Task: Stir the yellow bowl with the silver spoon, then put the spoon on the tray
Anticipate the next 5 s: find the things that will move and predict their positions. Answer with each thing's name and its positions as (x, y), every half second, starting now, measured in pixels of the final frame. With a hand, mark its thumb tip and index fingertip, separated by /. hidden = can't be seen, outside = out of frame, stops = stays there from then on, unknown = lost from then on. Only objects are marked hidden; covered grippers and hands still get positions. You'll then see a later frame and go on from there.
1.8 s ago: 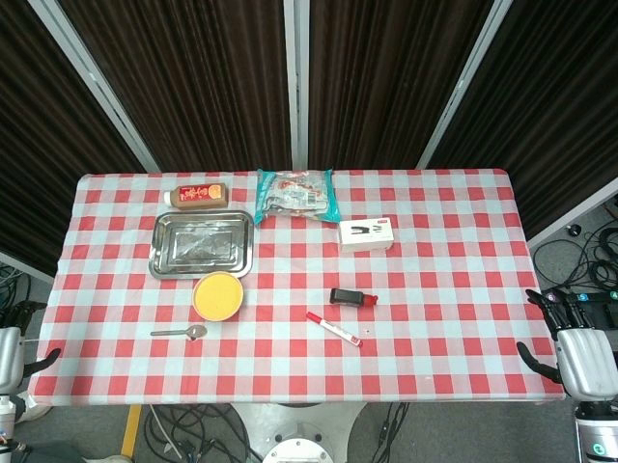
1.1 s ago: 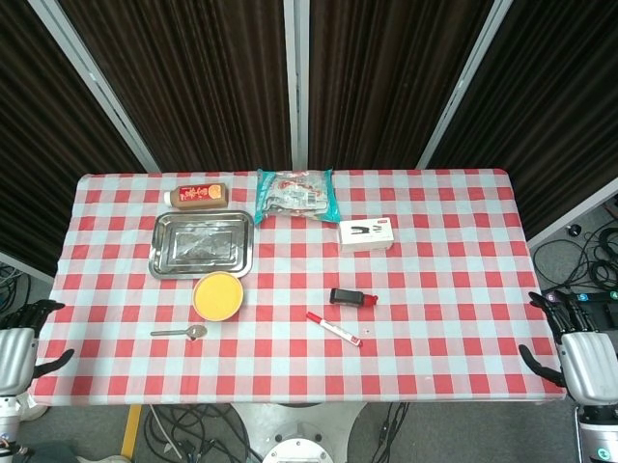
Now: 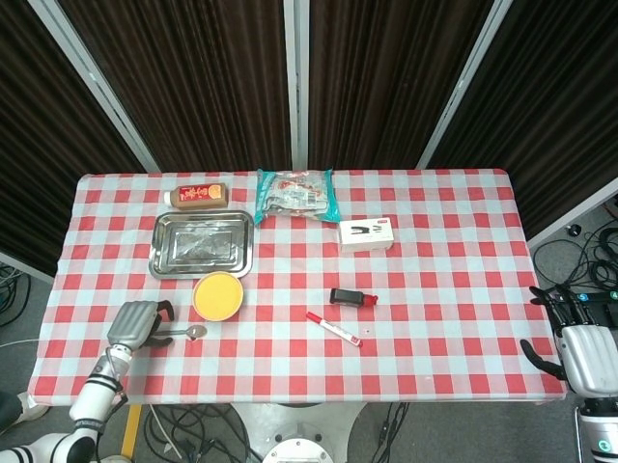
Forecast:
silver spoon: (181, 332) (180, 331) (177, 331) (182, 310) (196, 295) (202, 294) stops
left robot hand: (172, 340)/(173, 319) (171, 337)/(170, 325) (167, 335)/(166, 327) (171, 312)/(171, 305) (183, 296)/(188, 286) (187, 292)/(194, 279) (187, 291)/(193, 279) (188, 293)/(194, 281) (188, 294)/(192, 284) stops
right robot hand: (521, 340)/(530, 287) (524, 340)/(532, 287) (525, 340)/(534, 287) (526, 340)/(535, 287) (529, 340)/(538, 287) (531, 337)/(542, 284) (537, 331)/(550, 277) (542, 327)/(556, 273) stops

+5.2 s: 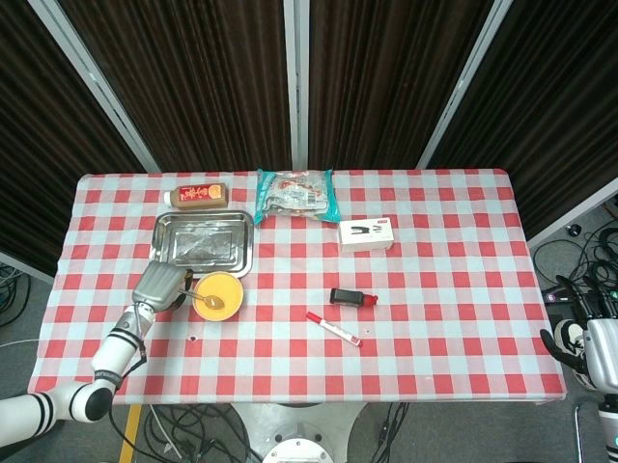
silver spoon: (200, 297) (197, 293) (196, 282) (201, 281) (209, 287) (210, 288) (208, 283) (209, 286) (206, 285) (202, 283) (198, 280)
left robot hand: (184, 294)/(188, 287) (181, 289)/(184, 282) (187, 282)/(193, 273) (195, 281)/(201, 272) (204, 287)/(209, 277) (205, 287)/(210, 276) (201, 282)/(207, 272) (204, 285)/(209, 274) (200, 284)/(205, 275) (190, 280)/(196, 271) (185, 276)/(191, 268)

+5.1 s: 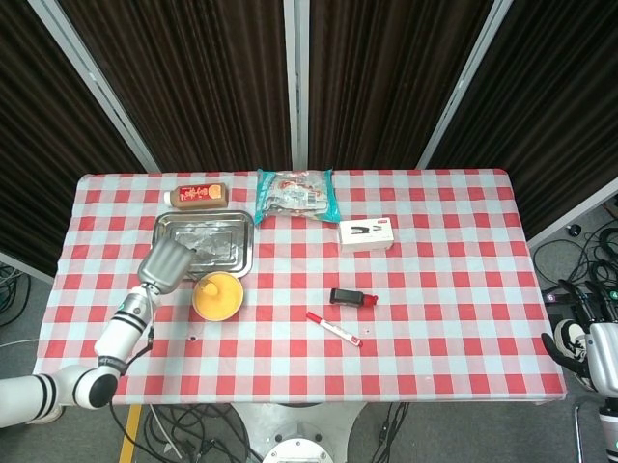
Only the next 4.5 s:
silver spoon: (197, 280) (206, 284) (209, 286) (203, 282) (204, 279) (208, 280) (202, 268) (194, 248) (193, 243) (194, 242)
left robot hand: (184, 276)/(190, 267) (198, 282)/(208, 271) (203, 282)/(212, 270) (196, 278)/(203, 266) (198, 275)/(205, 263) (201, 277)/(210, 265) (192, 268)/(199, 256) (180, 250)/(184, 237) (174, 246)/(178, 220) (152, 239)/(151, 203)

